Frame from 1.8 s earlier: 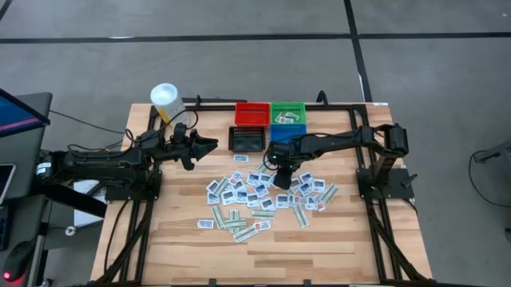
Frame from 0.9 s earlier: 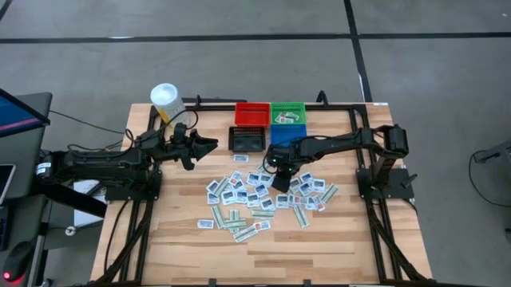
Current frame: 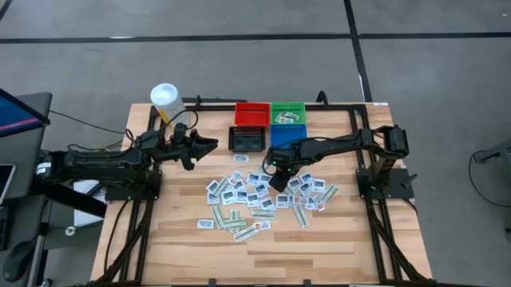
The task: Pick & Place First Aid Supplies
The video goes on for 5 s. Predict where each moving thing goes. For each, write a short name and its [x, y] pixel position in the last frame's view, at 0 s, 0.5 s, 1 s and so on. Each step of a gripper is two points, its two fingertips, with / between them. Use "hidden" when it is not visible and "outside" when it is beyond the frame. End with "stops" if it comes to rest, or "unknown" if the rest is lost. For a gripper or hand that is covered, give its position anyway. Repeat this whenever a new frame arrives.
robot's right gripper: [280, 176]/[283, 172] [280, 178]/[286, 169] [278, 177]/[284, 171] [280, 175]/[284, 170] [282, 173]/[283, 172] [282, 173]/[282, 172] [279, 170]/[279, 170] [277, 164]/[277, 164] [275, 151]/[275, 151] [280, 129]/[280, 129] [288, 105]/[288, 105]

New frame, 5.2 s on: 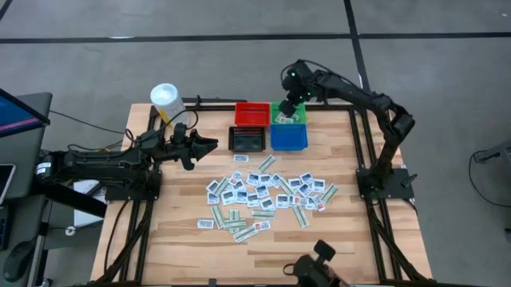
robot's right gripper: [290, 97]/[290, 97] [289, 98]/[290, 96] [293, 119]/[296, 115] [303, 141]/[305, 137] [310, 191]/[310, 186] [317, 201]/[317, 196] [318, 201]/[319, 196] [318, 197]/[318, 193] stops

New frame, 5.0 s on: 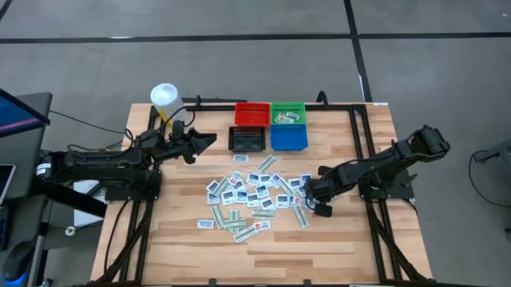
white packet with red label: [316, 201] hidden hidden hidden [288, 101] [287, 105] hidden [290, 117] stops
robot's right gripper: [317, 195]/[317, 195] [313, 192]/[313, 192] [302, 169]/[302, 169] [289, 127]/[289, 127] [290, 95]/[290, 95] [289, 99]/[289, 99] [290, 105]/[293, 102] [287, 114]/[290, 110] [303, 177]/[302, 171] [307, 198]/[306, 192] [306, 208]/[306, 200]

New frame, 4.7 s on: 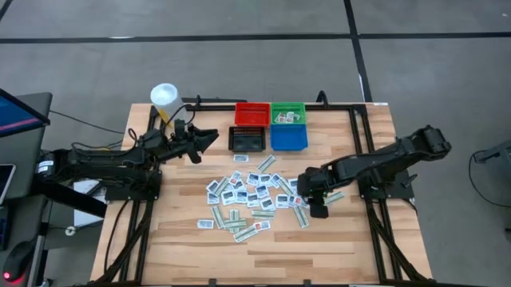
white packet with red label: [302, 202] [302, 202] hidden hidden hidden hidden hidden hidden hidden [283, 138] [286, 108]
robot's left gripper: [218, 131]/[219, 135] [218, 131]/[219, 135] [218, 131]/[219, 135] [218, 131]/[219, 135] [219, 133]/[220, 137] [220, 135]/[220, 139] [220, 135]/[220, 139] [220, 135]/[220, 139] [220, 135]/[220, 139] [222, 144]/[221, 148] [222, 152]/[221, 155]
robot's right gripper: [306, 203]/[306, 197] [306, 207]/[305, 197] [303, 206]/[303, 195] [302, 208]/[302, 199] [303, 207]/[303, 198] [304, 207]/[304, 199] [305, 204]/[305, 201] [303, 200]/[303, 197] [295, 177]/[295, 174] [284, 140]/[284, 136] [288, 112]/[289, 109]

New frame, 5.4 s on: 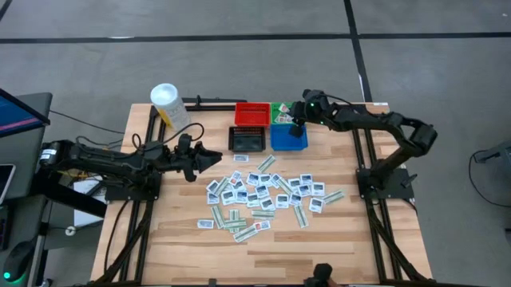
white packet with red label: [284, 108] [285, 111] [285, 113] [289, 114] [292, 115] stops
robot's left gripper: [222, 154]/[221, 158] [232, 165]/[232, 171] [230, 164]/[231, 170] [221, 161]/[222, 167] [221, 162]/[222, 168] [223, 160]/[225, 167] [232, 168]/[232, 175] [233, 174]/[233, 181] [240, 173]/[240, 180] stops
robot's right gripper: [286, 114]/[287, 111] [286, 116]/[288, 113] [288, 117]/[289, 114] [288, 119]/[290, 113] [286, 112]/[291, 102] [285, 133]/[289, 122] [293, 153]/[294, 144] stops

